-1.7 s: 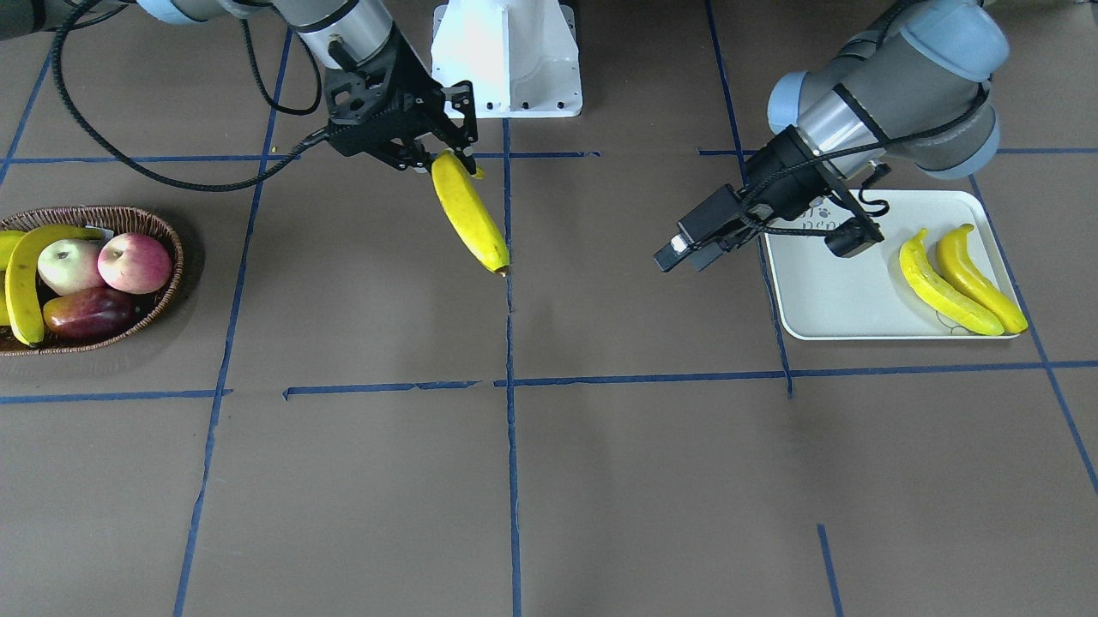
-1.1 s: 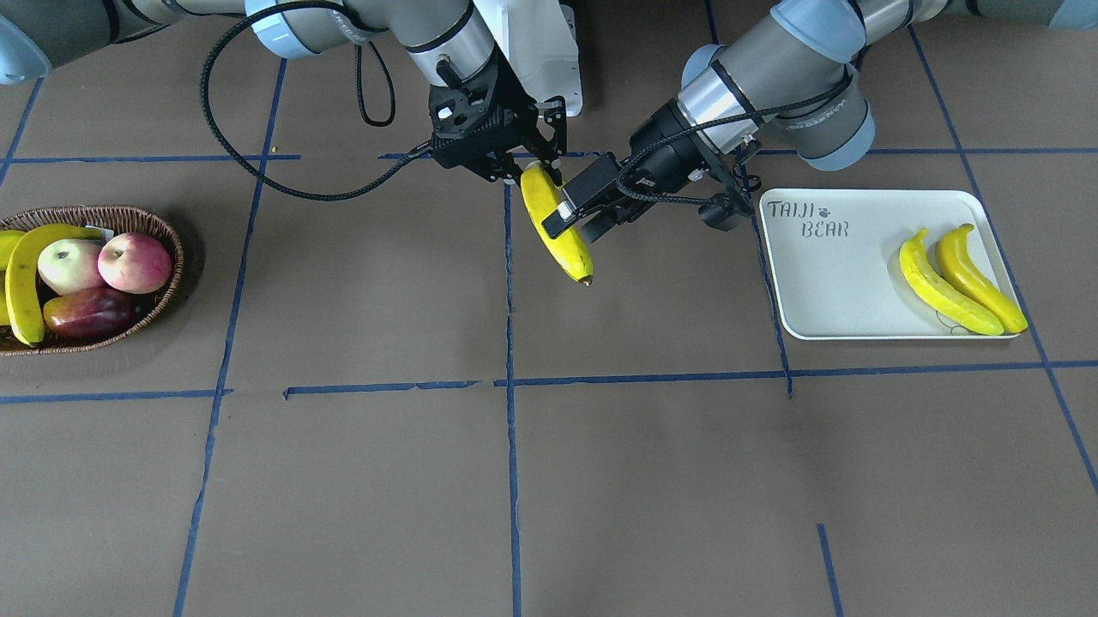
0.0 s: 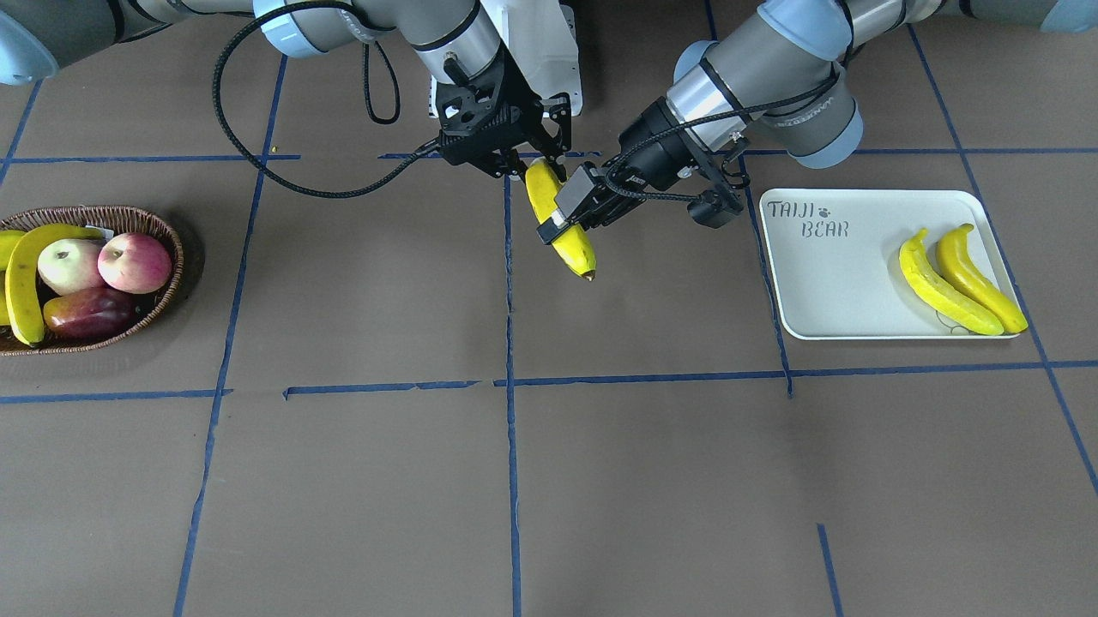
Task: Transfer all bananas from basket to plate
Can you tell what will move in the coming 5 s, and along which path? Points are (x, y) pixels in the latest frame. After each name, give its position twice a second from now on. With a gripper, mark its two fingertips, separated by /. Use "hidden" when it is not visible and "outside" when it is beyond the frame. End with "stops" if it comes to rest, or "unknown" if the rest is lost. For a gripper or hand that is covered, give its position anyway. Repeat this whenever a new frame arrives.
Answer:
yellow banana: (558, 221) (561, 220) (579, 219) (634, 216) (714, 227) (797, 239) (880, 251) (897, 264) (897, 277) (897, 286) (897, 286)
robot's left gripper: (560, 240)/(541, 237) (563, 243)/(550, 241) (570, 240)/(557, 239) (633, 237)/(622, 237) (760, 270)/(752, 274) (857, 264)/(849, 271) (900, 271)/(890, 279) (927, 284)/(918, 293) (934, 284)/(916, 301) (943, 269)/(911, 287) (904, 266)/(868, 273)
robot's right gripper: (563, 177)/(537, 187) (564, 175)/(538, 185) (574, 160)/(517, 183) (512, 168)/(447, 192) (388, 212)/(324, 231) (260, 230)/(195, 251) (233, 230)/(167, 252) (233, 229)/(168, 252) (234, 228)/(169, 252) (209, 226)/(143, 249) (126, 212)/(58, 235)

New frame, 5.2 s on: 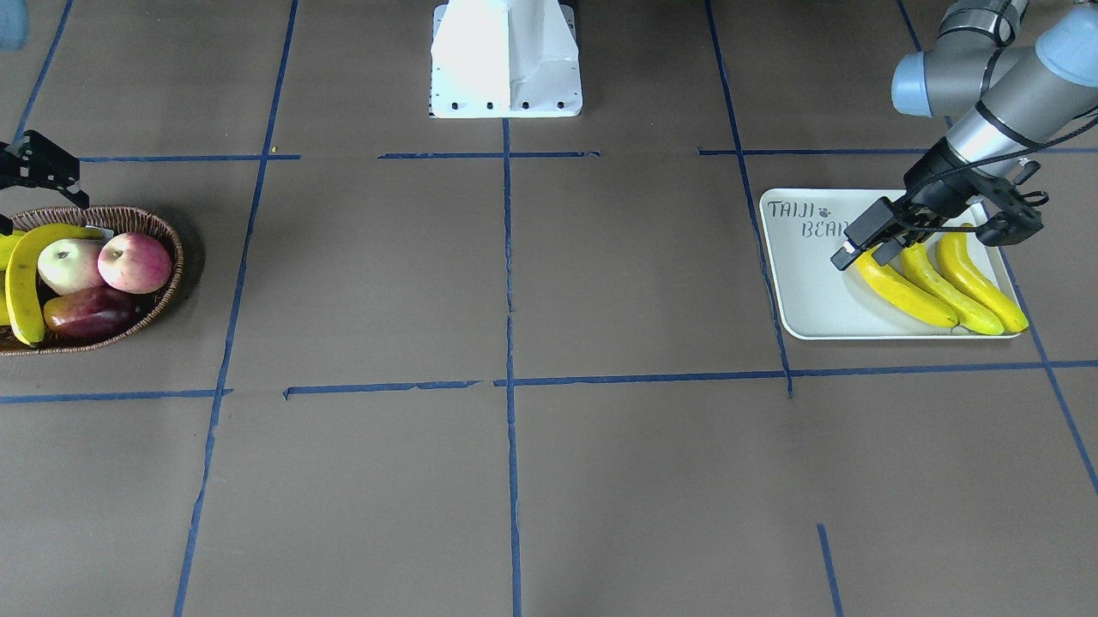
robot's left gripper: (877, 263)/(840, 267) (863, 260)/(825, 262) (862, 260)/(824, 261) (862, 261)/(824, 263) (862, 263)/(824, 266) (859, 263)/(820, 265) stops
robot's right gripper: (86, 205)/(17, 229) (27, 214)/outside (47, 236)/outside (42, 249)/outside (27, 285)/outside (15, 293)/outside (42, 292)/outside (43, 291)/outside (45, 287)/outside (42, 285)/outside (34, 280)/(7, 286)

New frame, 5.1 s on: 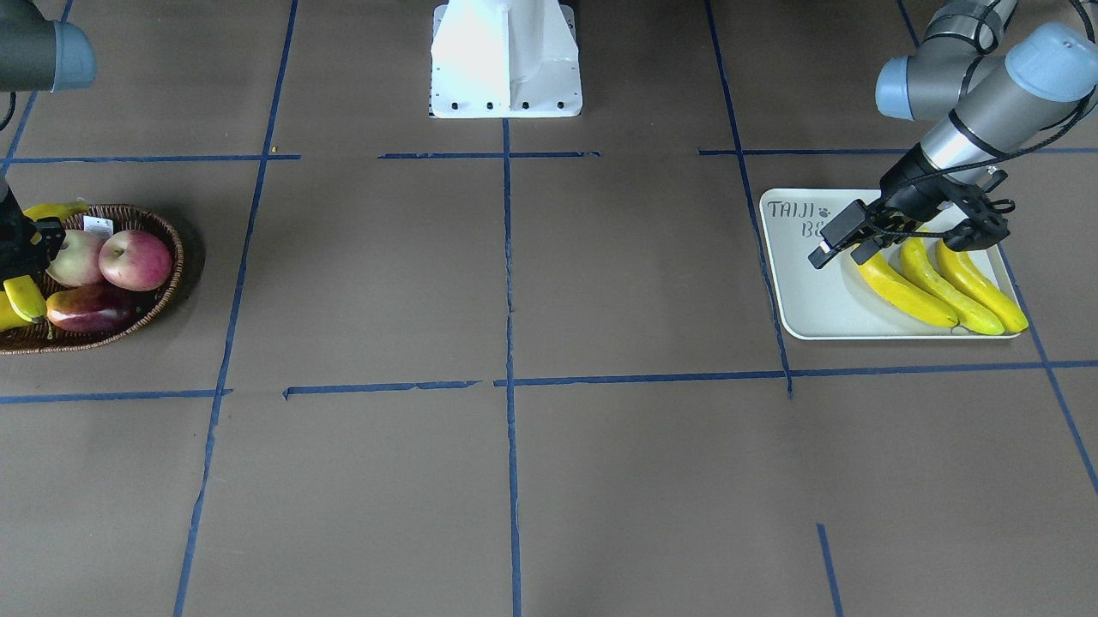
long curved yellow banana: (24, 254) (24, 245) (124, 230) (239, 215) (341, 202) (436, 191) (505, 180) (526, 170) (534, 169) stops
robot's left gripper: (853, 262)/(815, 265) (852, 261)/(814, 263) (823, 263)/(783, 260) (735, 258)/(689, 241) (662, 236)/(613, 206) (611, 240)/(563, 211) (588, 248)/(544, 225) (585, 250)/(542, 229) (584, 251)/(541, 230) (583, 255)/(540, 236) (571, 250)/(529, 231)
robot's right gripper: (34, 278)/(7, 285) (47, 255)/(19, 262) (138, 245)/(111, 254) (269, 241)/(244, 250) (386, 233)/(365, 246) (482, 217)/(463, 230) (522, 198)/(502, 209) (539, 192)/(520, 203) (549, 205)/(529, 216) stops

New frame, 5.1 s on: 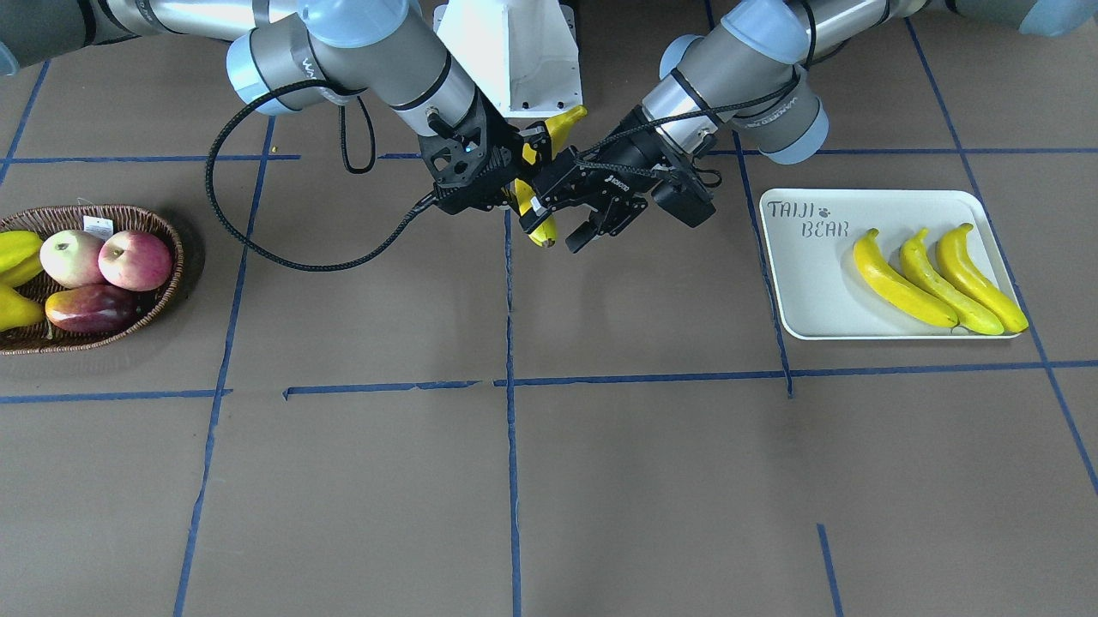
robot's left gripper: (568, 248)/(526, 229) (561, 239)/(518, 217) (572, 251)/(529, 231) (563, 252)/(521, 232) (555, 249)/(517, 232) (551, 248)/(519, 234) (545, 246)/(520, 235) (543, 244)/(519, 234) stops
robot's right gripper: (546, 200)/(526, 211) (547, 199)/(527, 210) (547, 197)/(528, 209) (548, 197)/(528, 209) (549, 197)/(529, 209) (549, 196)/(530, 208) (549, 196)/(530, 208) (550, 196)/(530, 208) (550, 196)/(530, 208) (548, 198)/(526, 212) (563, 180)/(505, 216)

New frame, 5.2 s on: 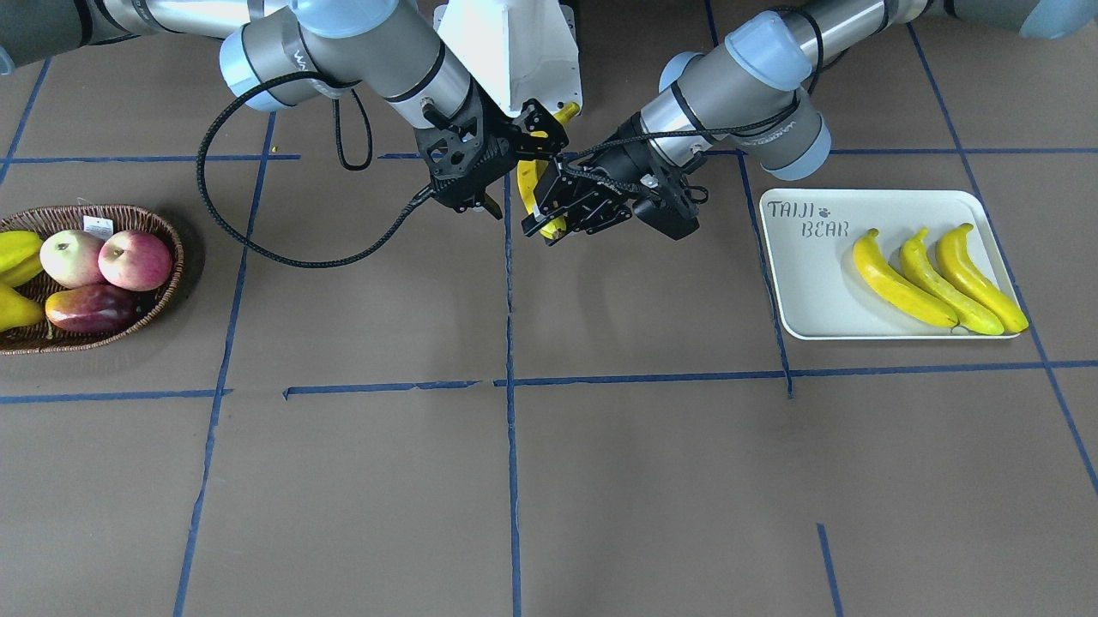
long curved yellow banana: (535, 171) (620, 204) (704, 237) (774, 260) (827, 271) (867, 282) (855, 293) (843, 304) stops
robot's left gripper: (544, 239)/(525, 230) (585, 255)/(568, 249) (721, 297)/(708, 299) (821, 310)/(815, 315) (885, 311)/(880, 314) (915, 328)/(911, 329) (905, 328)/(899, 330) (905, 313)/(888, 314) (961, 298)/(936, 294) (1027, 297)/(984, 287) (1090, 296)/(1033, 281)
robot's right gripper: (561, 174)/(502, 212) (510, 162)/(452, 200) (442, 197)/(384, 227) (322, 236)/(263, 265) (188, 250)/(126, 282) (133, 249)/(69, 283) (128, 248)/(64, 282) (124, 250)/(60, 282) (92, 255)/(25, 288) outside outside

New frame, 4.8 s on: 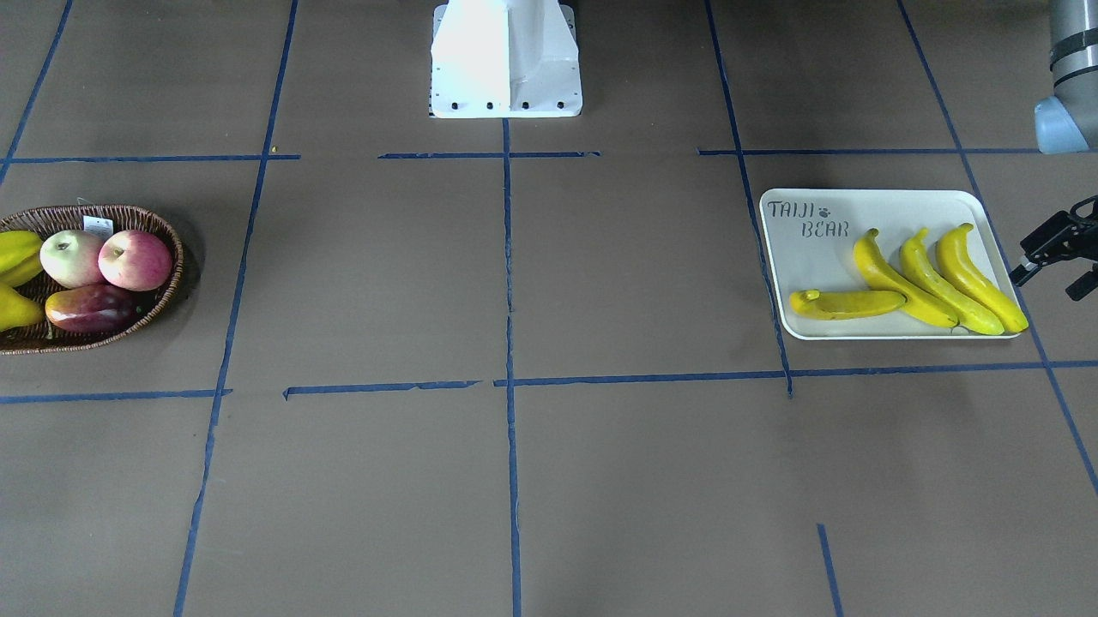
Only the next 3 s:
robot's left gripper: (1066, 298)/(1014, 284) outside/(1059, 268) outside outside outside stops

